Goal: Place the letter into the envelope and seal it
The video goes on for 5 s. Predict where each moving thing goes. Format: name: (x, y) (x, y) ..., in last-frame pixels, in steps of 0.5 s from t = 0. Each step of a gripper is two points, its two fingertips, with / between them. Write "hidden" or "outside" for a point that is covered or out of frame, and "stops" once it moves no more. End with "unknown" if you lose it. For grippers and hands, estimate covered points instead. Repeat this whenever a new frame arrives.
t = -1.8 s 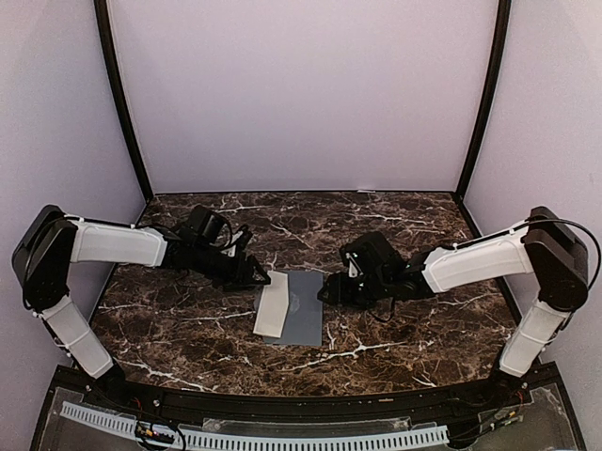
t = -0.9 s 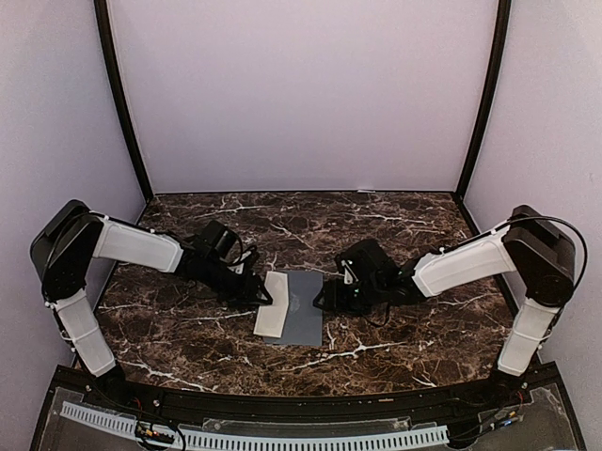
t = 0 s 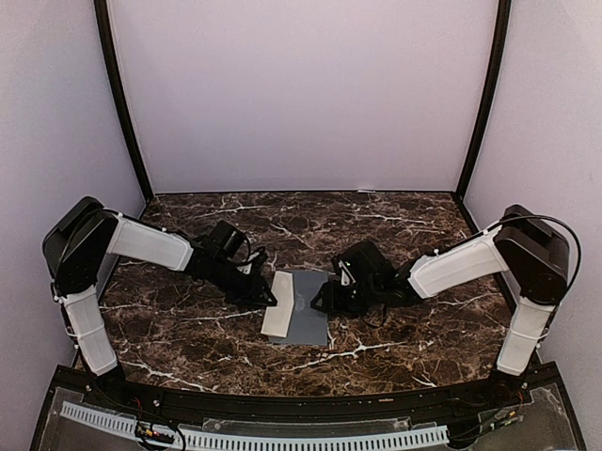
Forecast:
cream folded letter: (284, 304) (290, 305) (294, 305) (299, 305) (302, 304) stops
robot's left gripper: (269, 305)/(276, 304) (274, 307)/(278, 306) (282, 309)/(285, 308) (288, 307)/(291, 306) (289, 302)/(294, 301) (280, 301)/(292, 299) (284, 303)/(295, 300) (287, 306)/(297, 303) (278, 267)/(294, 265) (225, 255)/(250, 248) (203, 287)/(228, 276)
robot's right gripper: (312, 305)/(328, 308) (312, 305)/(327, 308) (310, 305)/(324, 308) (309, 305)/(323, 308) (309, 305)/(323, 308) (314, 302)/(331, 306) (314, 304)/(331, 308) (309, 305)/(326, 309) (316, 277)/(349, 281) (375, 228)/(409, 234) (377, 232)/(411, 234)

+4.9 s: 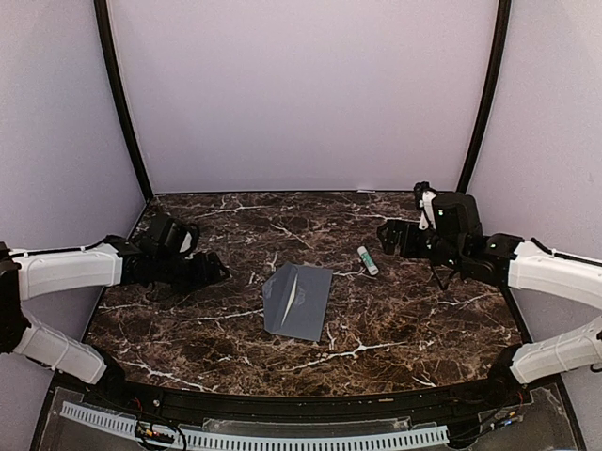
cream folded letter: (305, 303) (305, 303) (305, 303) (305, 303) (305, 303) (305, 300) (301, 288) (286, 280) stops
grey envelope: (298, 302) (298, 302) (298, 302) (298, 302) (298, 302) (298, 299) (295, 287) (279, 279) stops
robot's left gripper: (203, 284)/(229, 274) (209, 287)/(232, 275) (221, 287)/(242, 280) (244, 297)/(262, 292) (257, 312)/(272, 308) (269, 306)/(271, 305) (265, 281)/(265, 281) (246, 276)/(254, 276) (210, 230)/(230, 228) (173, 212)/(196, 208) (173, 210)/(196, 206)
robot's right gripper: (379, 230)/(413, 232) (369, 241)/(402, 243) (374, 243)/(406, 248) (372, 238)/(404, 244) (372, 239)/(402, 246) (372, 242)/(403, 249) (374, 247)/(405, 254) (375, 251)/(405, 258) (367, 254)/(396, 258) (360, 251)/(383, 251) (363, 265)/(381, 264)

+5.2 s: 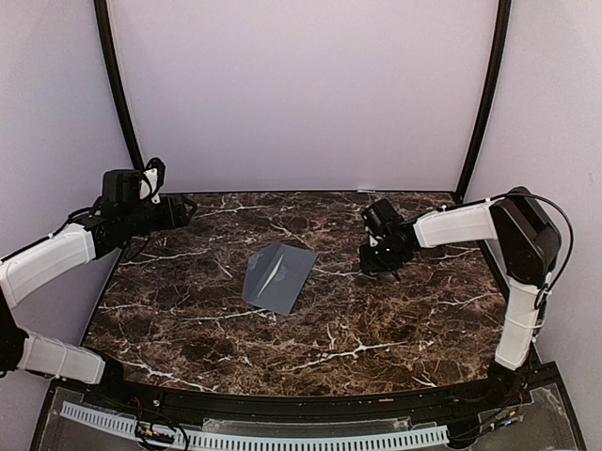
green and white glue stick: hidden hidden hidden (318, 217) (303, 203) (288, 188) (287, 191) (283, 198) (277, 200) (267, 215) (262, 238)
white glue cap: hidden hidden hidden (309, 203) (294, 188) (280, 171) (279, 173) (276, 180) (270, 183) (263, 197) (263, 221)
robot's left gripper: (173, 210)/(196, 206) (173, 210)/(196, 206) (172, 211)/(196, 206) (203, 196)/(217, 193) (273, 189)/(274, 185) (288, 195)/(286, 192) (289, 193)/(288, 191) (290, 195)/(290, 193) (288, 206)/(291, 204) (268, 204)/(273, 205) (264, 236)/(269, 241)
robot's right gripper: (363, 265)/(378, 264) (363, 267)/(377, 265) (365, 266)/(372, 266) (333, 235)/(339, 233) (292, 216)/(297, 212) (284, 205)/(289, 201) (283, 205)/(288, 202) (279, 212)/(284, 209) (277, 224)/(294, 212) (307, 199)/(332, 189) (296, 215)/(320, 208)

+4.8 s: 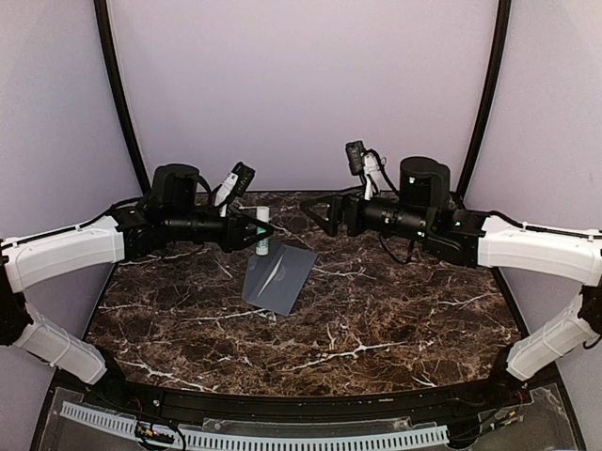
green and white glue stick: (262, 231) (262, 247) (271, 262) (275, 266) (275, 264) (278, 261) (284, 264) (281, 271) (280, 275) (256, 255) (231, 233)
white glue cap: (262, 213) (264, 231) (274, 245) (280, 250) (280, 249) (292, 237) (297, 241) (331, 217) (362, 221) hidden hidden
robot's left gripper: (267, 227)/(272, 230) (266, 243)/(270, 248) (277, 258)/(280, 264) (283, 263)/(285, 268) (282, 259)/(288, 269) (284, 260)/(286, 265) (288, 264)/(291, 270) (284, 274)/(287, 280) (284, 279)/(287, 284) (245, 237)/(250, 238) (219, 218)/(225, 219)
robot's right gripper: (302, 206)/(329, 197) (288, 221)/(309, 216) (273, 242)/(288, 240) (272, 246)/(278, 245) (275, 243)/(280, 243) (280, 236)/(286, 236) (290, 239)/(295, 239) (328, 211)/(334, 212) (361, 211)/(367, 213) (371, 238)/(378, 239) (364, 265)/(372, 265)

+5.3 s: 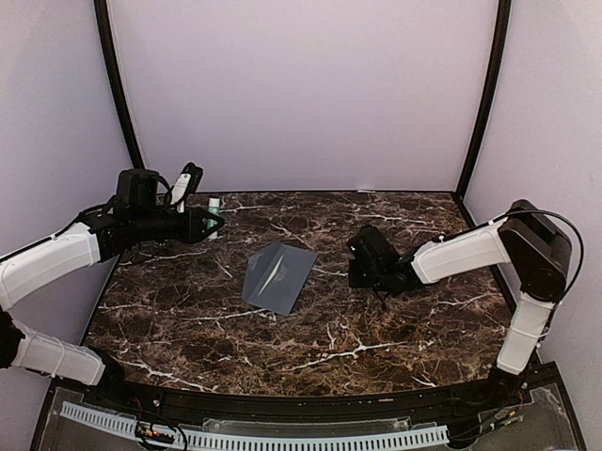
green and white glue stick: (214, 218) (214, 218) (218, 212) (230, 197) (241, 186) (250, 191) (259, 196) (261, 195) (261, 196) (259, 198) (256, 198)
robot's left gripper: (216, 221)/(222, 222) (216, 221)/(222, 222) (216, 220)/(222, 221) (221, 192)/(225, 190) (253, 189)/(255, 187) (267, 196)/(267, 196) (272, 203)/(272, 203) (271, 200)/(271, 203) (268, 194)/(269, 197) stops
robot's right gripper: (358, 269)/(365, 269) (358, 275)/(370, 275) (351, 271)/(378, 271) (344, 207)/(372, 211) (276, 220)/(288, 213) (258, 224)/(264, 219) (255, 224)/(258, 221) (255, 221)/(257, 219) (255, 222)/(257, 220) (256, 230)/(259, 228) (259, 226)/(262, 224)

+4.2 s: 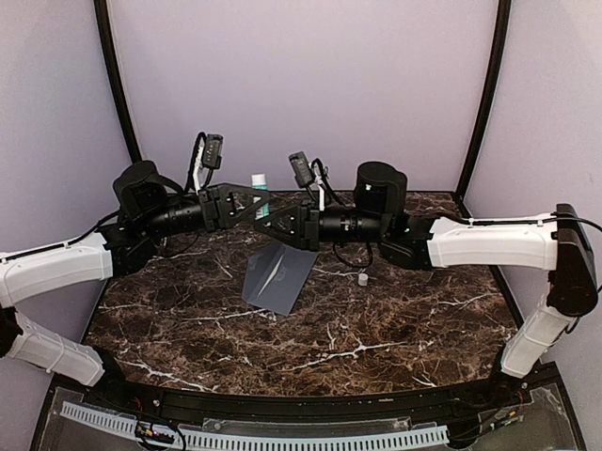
green and white glue stick: (261, 198) (258, 198) (255, 198) (250, 200) (244, 201) (242, 195) (244, 191) (244, 194) (244, 193) (244, 195) (246, 204)
robot's left gripper: (268, 194)/(269, 195) (271, 197)/(271, 197) (267, 193)/(269, 193) (254, 196)/(259, 195) (249, 197)/(255, 196) (245, 186)/(249, 186) (252, 180)/(251, 183) (253, 184)/(252, 187) (253, 184)/(252, 187) (253, 185)/(253, 188) (254, 198)/(257, 201)
robot's right gripper: (256, 226)/(258, 224) (257, 231)/(259, 228) (259, 223)/(263, 221) (247, 220)/(254, 219) (245, 225)/(268, 219) (288, 215)/(307, 207) (273, 214)/(277, 207) (246, 218)/(248, 212) (243, 222)/(244, 219) (243, 221)/(245, 218) (247, 228)/(252, 226)

